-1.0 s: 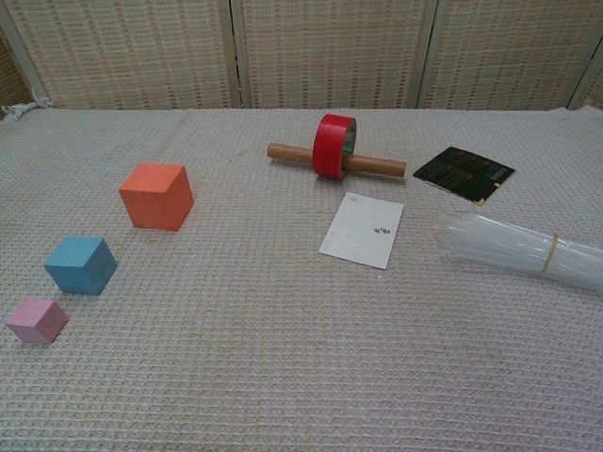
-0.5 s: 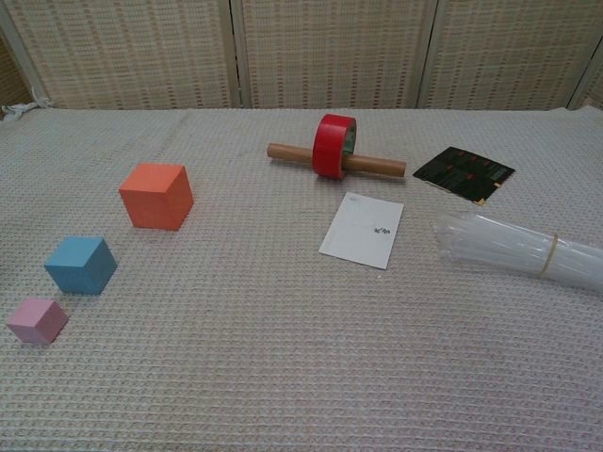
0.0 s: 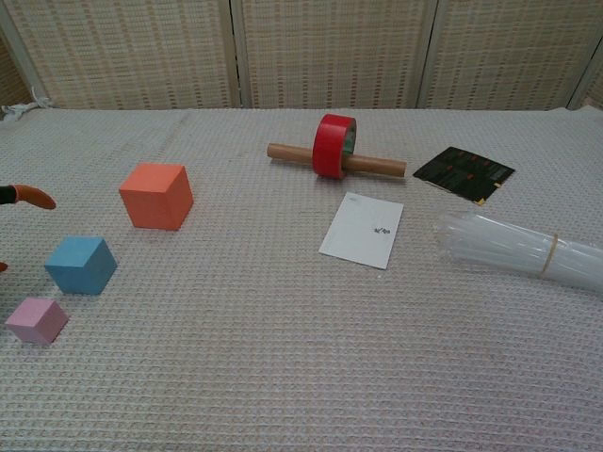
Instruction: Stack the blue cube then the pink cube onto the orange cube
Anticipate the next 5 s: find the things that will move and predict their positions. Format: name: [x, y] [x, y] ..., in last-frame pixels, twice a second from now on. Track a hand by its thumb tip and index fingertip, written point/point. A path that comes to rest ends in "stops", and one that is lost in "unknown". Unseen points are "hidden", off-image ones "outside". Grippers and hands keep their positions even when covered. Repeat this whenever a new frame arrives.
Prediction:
blue cube: [81, 266] [81, 266] [88, 266] [82, 241] [81, 179] [123, 161] [139, 157] [142, 157] stops
pink cube: [38, 320] [38, 320] [51, 315] [35, 318] [40, 316] stops
robot hand: [7, 266]/[55, 206] [39, 287]/[83, 235] [69, 281]/[99, 239] [64, 257]/[91, 214] [63, 195]/[87, 153] [108, 174]/[128, 136] [125, 169]/[145, 134] [127, 169]/[147, 134] [127, 171]/[148, 136] [125, 173]/[155, 128] [87, 202]/[126, 148]

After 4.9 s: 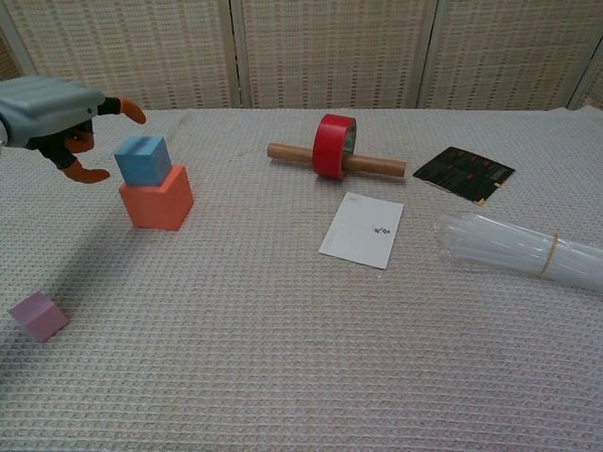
pink cube: [40, 316] [40, 316] [40, 316] [43, 309] [36, 211] [86, 152] [112, 130] [124, 127] [132, 130] [135, 130] [139, 132]
robot hand: [109, 174]/[144, 122] [0, 315]/[53, 250] [17, 335]/[61, 286] [36, 324]/[55, 294] [29, 220]/[48, 195] [82, 158]/[99, 135] [110, 135]/[123, 113] [123, 133]/[134, 112] [129, 135]/[142, 114] [132, 133]/[146, 114] [133, 132]/[151, 116]

